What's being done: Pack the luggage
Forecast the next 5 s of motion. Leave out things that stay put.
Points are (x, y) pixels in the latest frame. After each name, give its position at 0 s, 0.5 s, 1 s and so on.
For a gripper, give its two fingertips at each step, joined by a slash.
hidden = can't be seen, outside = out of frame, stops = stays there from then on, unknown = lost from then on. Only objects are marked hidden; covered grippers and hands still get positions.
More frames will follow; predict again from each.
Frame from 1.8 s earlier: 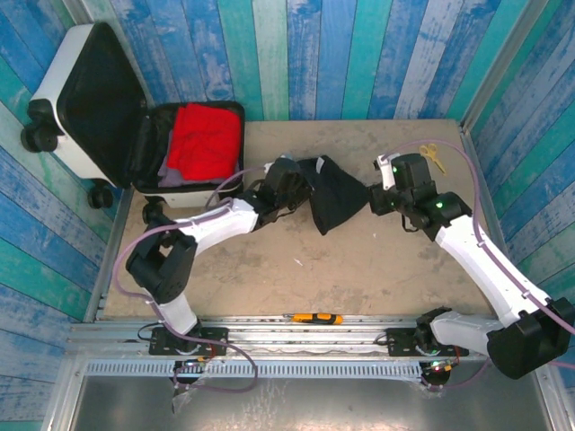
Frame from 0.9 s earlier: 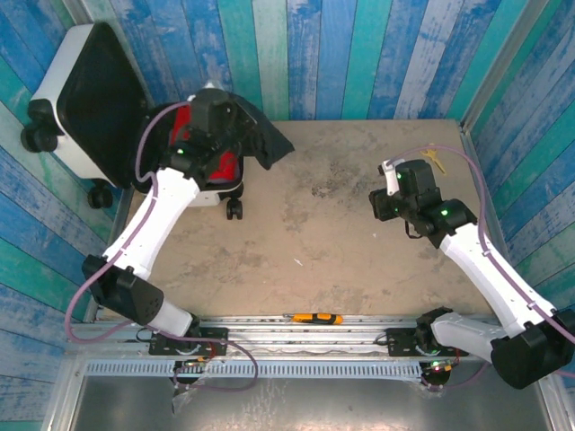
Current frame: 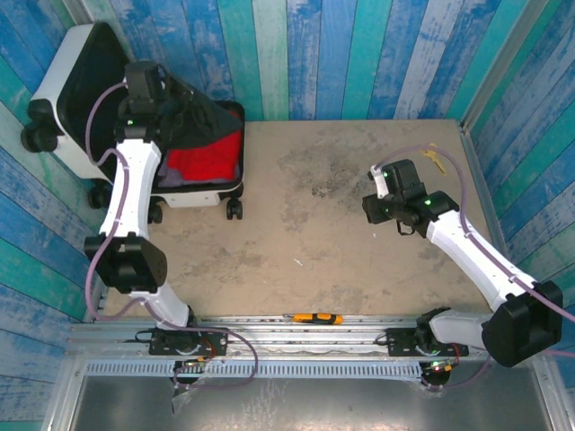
black folded garment: (198, 115) (200, 97) (202, 94) (210, 124) (208, 133) (199, 141) stops
robot's left gripper: (187, 87)/(188, 86) (194, 69)/(195, 67) (195, 66)/(196, 65) (205, 121)/(206, 119) (183, 129)/(189, 120) (141, 165)/(161, 139) (155, 143)/(165, 135) (175, 164)/(175, 164) (179, 180)/(186, 175) (122, 153)/(150, 137) (155, 158)/(175, 144)
robot's right gripper: (364, 205)/(384, 199) (366, 220)/(385, 215) (367, 225)/(386, 220) (368, 227)/(387, 222) (366, 233)/(385, 228) (362, 235)/(381, 230) (351, 233)/(367, 230) (348, 232)/(363, 228) (349, 230)/(366, 225) (341, 222)/(357, 217) (300, 172)/(311, 169)

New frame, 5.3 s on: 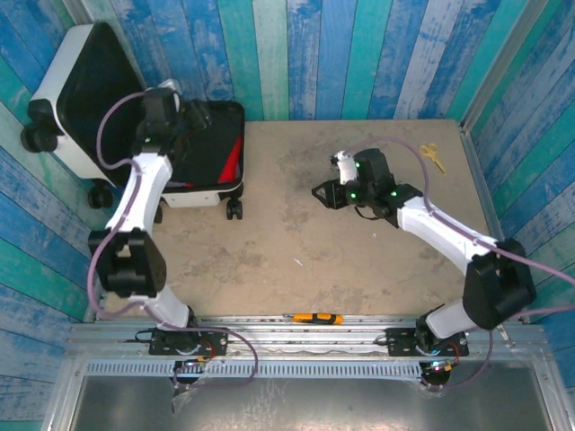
white wheeled suitcase: (133, 129) (133, 129) (133, 129) (133, 129) (133, 129) (133, 129) (137, 126) (141, 124) (161, 123) (190, 135) (199, 143)
robot's left gripper: (185, 117)/(205, 106) (199, 126)/(218, 120) (197, 143)/(218, 137) (136, 100)/(169, 86) (60, 137)/(104, 120) (62, 143)/(89, 135) (56, 129)/(71, 121) (59, 122)/(60, 122) (107, 116)/(110, 115) (265, 139)/(302, 153) (55, 141)/(96, 114)
robot's right gripper: (313, 191)/(325, 188) (337, 207)/(350, 201) (342, 211)/(356, 205) (345, 211)/(361, 203) (335, 208)/(350, 200) (338, 206)/(354, 197) (338, 206)/(354, 197) (347, 214)/(364, 205) (352, 222)/(369, 212) (353, 224)/(371, 214) (331, 217)/(349, 207)

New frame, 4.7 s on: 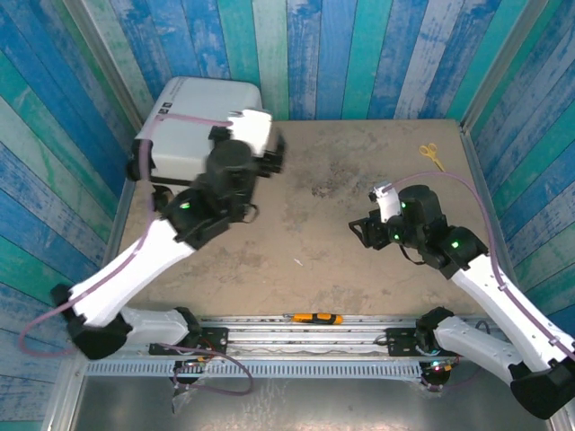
white wheeled suitcase: (199, 143) (199, 143) (199, 143) (230, 147) (268, 145) stops
robot's left gripper: (235, 122)/(277, 131) (79, 145)/(109, 124) (114, 157)/(129, 142) (169, 185)/(178, 177) (206, 195)/(228, 185) (232, 233)/(254, 228) (248, 232)/(269, 228) (249, 230)/(272, 226) (252, 232)/(274, 229) (252, 235)/(278, 233) (258, 228)/(283, 231)
robot's right gripper: (351, 225)/(369, 215) (317, 213)/(334, 203) (267, 217)/(286, 204) (267, 200)/(287, 187) (284, 201)/(306, 185) (295, 190)/(315, 173) (292, 192)/(310, 175) (301, 187)/(320, 171) (287, 192)/(302, 179) (286, 181)/(296, 171) (285, 184)/(295, 173)

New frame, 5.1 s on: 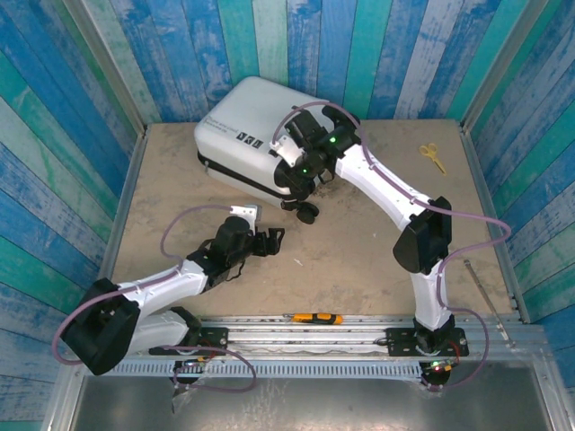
robot's left gripper: (258, 229)/(283, 231) (260, 228)/(284, 232) (257, 229)/(281, 236) (256, 229)/(280, 236) (257, 230)/(280, 235) (257, 230)/(281, 234) (262, 222)/(284, 226) (267, 218)/(287, 227) (267, 213)/(288, 221) (272, 206)/(291, 213) (273, 204)/(290, 210)
robot's right gripper: (285, 184)/(295, 174) (287, 181)/(293, 174) (290, 181)/(302, 168) (292, 181)/(306, 167) (291, 191)/(304, 176) (292, 192)/(301, 181) stops

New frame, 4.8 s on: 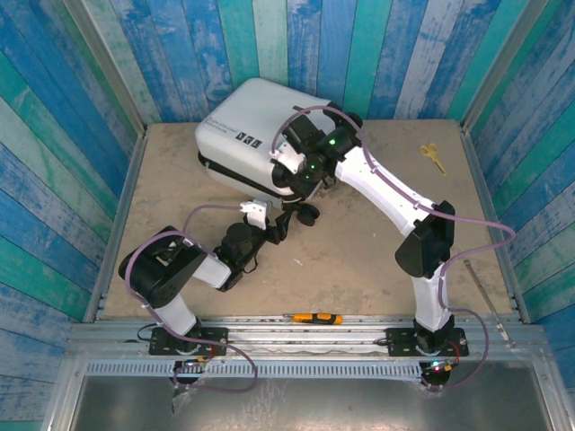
white wheeled suitcase: (270, 145) (271, 147) (272, 148) (272, 151) (273, 152) (273, 153) (270, 157) (268, 160) (266, 163) (261, 167) (254, 171)
robot's left gripper: (272, 204)/(290, 210) (271, 204)/(289, 211) (272, 207)/(288, 215) (273, 205)/(288, 212) (277, 206)/(287, 210) (288, 212)/(288, 213) (283, 220)/(283, 220) (281, 225)/(282, 225) (290, 229)/(291, 229) (298, 225)/(299, 225) (311, 235)/(342, 245)
robot's right gripper: (293, 189)/(301, 178) (292, 189)/(299, 178) (295, 190)/(303, 179) (296, 195)/(303, 184) (296, 196)/(304, 185) (295, 199)/(303, 189) (285, 209)/(293, 199) (276, 215)/(286, 206) (270, 221)/(280, 214) (254, 233)/(265, 226) (236, 225)/(252, 211)

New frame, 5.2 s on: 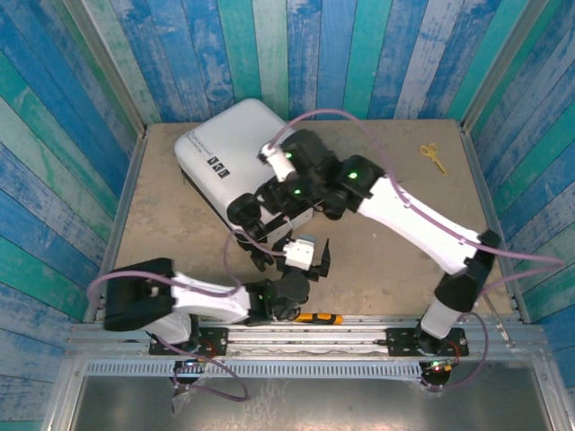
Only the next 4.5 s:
robot's left gripper: (293, 232)/(326, 241) (229, 207)/(266, 203) (229, 224)/(265, 220) (235, 228)/(273, 222) (231, 232)/(265, 225) (221, 234)/(255, 224) (225, 233)/(260, 223) (227, 234)/(258, 226) (230, 234)/(260, 227) (233, 237)/(265, 227)
robot's right gripper: (254, 199)/(274, 183) (316, 215)/(334, 200) (298, 237)/(310, 227) (287, 232)/(297, 222) (284, 236)/(292, 229) (284, 228)/(291, 220) (285, 225)/(290, 220) (283, 222)/(285, 220) (285, 220)/(285, 220) (289, 220)/(289, 219)

